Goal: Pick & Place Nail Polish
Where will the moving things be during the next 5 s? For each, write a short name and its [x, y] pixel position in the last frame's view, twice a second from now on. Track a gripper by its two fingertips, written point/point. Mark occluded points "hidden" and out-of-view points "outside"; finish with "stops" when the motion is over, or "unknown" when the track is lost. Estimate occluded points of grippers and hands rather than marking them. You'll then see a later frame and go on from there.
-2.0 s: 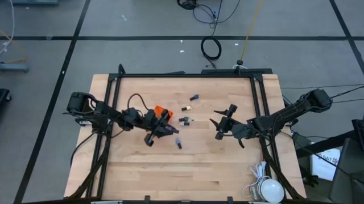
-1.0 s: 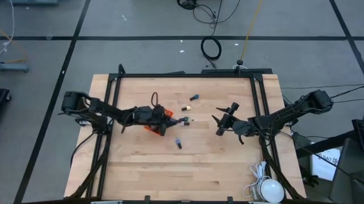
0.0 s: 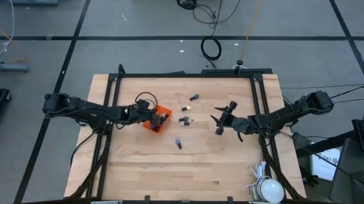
robot's left gripper: [154, 111]/[156, 112] [153, 109]/[154, 110] [150, 107]/[152, 108] [154, 108]/[155, 109] [154, 110]/[160, 113] [157, 109]/[163, 112] [169, 114]/[171, 122] stops
robot's right gripper: [210, 114]/[214, 108] [210, 114]/[214, 108] [210, 114]/[214, 108] [210, 114]/[214, 108] [210, 114]/[214, 108] [205, 124]/[207, 117] [198, 132]/[198, 125] [187, 131]/[188, 124] [184, 130]/[185, 123] [184, 130]/[185, 123] [187, 139]/[186, 132]

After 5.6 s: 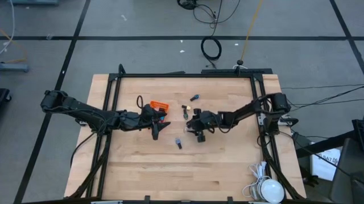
pale pink nail polish bottle: [188, 129] [188, 129] [187, 131] [188, 141] [188, 140] [188, 139] [188, 141] [187, 142] hidden [193, 123] [192, 123]
robot's left gripper: [168, 114]/[171, 122] [168, 114]/[171, 122] [167, 114]/[171, 121] [167, 114]/[171, 121] [168, 114]/[171, 121] [167, 114]/[171, 121] [167, 114]/[171, 121] [167, 114]/[171, 121] [167, 114]/[171, 121] [177, 117]/[181, 122] [190, 121]/[193, 127]
robot's right gripper: [186, 131]/[185, 124] [188, 133]/[186, 127] [188, 136]/[187, 129] [190, 146]/[188, 139] [187, 145]/[184, 138] [189, 144]/[187, 137] [189, 144]/[187, 137] [189, 142]/[188, 139] [189, 136]/[189, 134] [193, 123]/[193, 121] [193, 123]/[193, 121]

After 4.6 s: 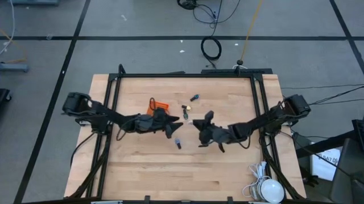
pale pink nail polish bottle: [193, 123] [192, 124] [192, 124] [190, 122] [177, 138] [165, 155] [154, 160] [149, 155] [165, 137] [164, 128] [157, 116]
robot's left gripper: [180, 118]/[183, 123] [191, 121]/[194, 127] [193, 122]/[196, 128] [193, 122]/[194, 123] [178, 113]/[179, 114] [174, 133]/[174, 135] [151, 153]/[150, 156] [153, 161]/[151, 164] [168, 136]/[168, 138] [167, 126]/[168, 128] [158, 113]/[159, 114]

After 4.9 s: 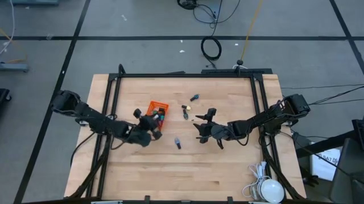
pale pink nail polish bottle: [157, 116] hidden hidden hidden hidden hidden hidden [155, 124] stops
robot's left gripper: [159, 114]/[160, 116] [156, 113]/[160, 116] [157, 113]/[161, 116] [158, 113]/[163, 116] [158, 113]/[163, 116] [159, 114]/[163, 117] [177, 141]/[176, 146] [178, 149]/[177, 153] [176, 146]/[176, 151] [178, 147]/[178, 151] [179, 146]/[178, 147]
robot's right gripper: [193, 123]/[195, 116] [192, 126]/[194, 119] [187, 138]/[187, 131] [175, 148]/[174, 141] [184, 144]/[183, 137] [184, 146]/[183, 139] [185, 145]/[184, 138] [189, 142]/[188, 135] [189, 142]/[188, 135] [189, 142]/[188, 135] [191, 141]/[191, 134]

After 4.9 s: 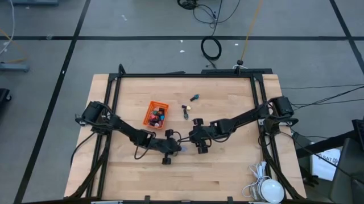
light blue nail polish bottle: [181, 148] [177, 134] [175, 132] [176, 130] [179, 130] [182, 129] [185, 129] [185, 129] [185, 129] [185, 127] [188, 124]
robot's left gripper: [178, 148]/[178, 149] [177, 133]/[177, 135] [175, 130]/[175, 132] [177, 128]/[177, 130] [179, 128]/[180, 129] [184, 129]/[185, 130] [184, 127]/[184, 128] [184, 127]/[184, 129] [184, 127]/[184, 129] [184, 126]/[185, 129] [186, 126]/[188, 135]
robot's right gripper: [191, 142]/[190, 135] [190, 136]/[190, 129] [185, 134]/[185, 128] [184, 133]/[184, 127] [184, 134]/[183, 128] [184, 134]/[183, 128] [184, 134]/[183, 128] [184, 133]/[183, 129] [184, 132]/[184, 130] [184, 129]/[184, 126] [186, 125]/[186, 123]

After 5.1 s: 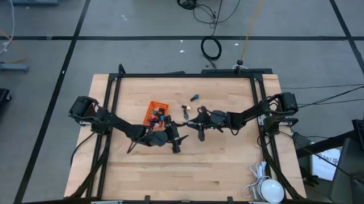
light blue nail polish bottle: [188, 123] [190, 125] [192, 128] [189, 132] [186, 131] [186, 131] [188, 133] [190, 135] [192, 137] [190, 137] [186, 137]
robot's left gripper: [186, 125]/[189, 135] [176, 118]/[179, 128] [170, 114]/[173, 120] [170, 117]/[173, 125] [173, 121]/[175, 129] [184, 125]/[186, 135] [183, 125]/[186, 133] [187, 133]/[188, 142] [191, 134]/[192, 144] [191, 137]/[191, 139] [187, 132]/[187, 132]
robot's right gripper: [187, 124]/[187, 122] [188, 125]/[188, 123] [192, 129]/[192, 127] [187, 133]/[187, 131] [185, 132]/[185, 129] [185, 132]/[185, 129] [186, 134]/[185, 131] [185, 138]/[184, 135] [186, 142]/[186, 139] [186, 141]/[186, 138] [188, 144]/[187, 136]

